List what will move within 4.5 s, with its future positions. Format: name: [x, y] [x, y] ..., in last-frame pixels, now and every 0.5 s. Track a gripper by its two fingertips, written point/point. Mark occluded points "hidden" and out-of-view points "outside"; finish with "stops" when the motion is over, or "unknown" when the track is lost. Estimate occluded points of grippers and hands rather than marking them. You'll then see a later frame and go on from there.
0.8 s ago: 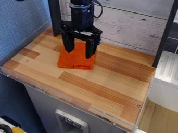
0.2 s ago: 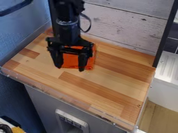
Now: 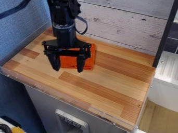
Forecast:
black robot gripper: [57, 71]/[80, 72] [52, 71]/[75, 70] [46, 69]/[71, 65] [47, 69]/[70, 65] [47, 70]/[69, 65] [47, 71]/[69, 66] [46, 73]/[68, 67] [47, 74]/[69, 69] [47, 75]/[70, 71] [46, 73]/[69, 70]

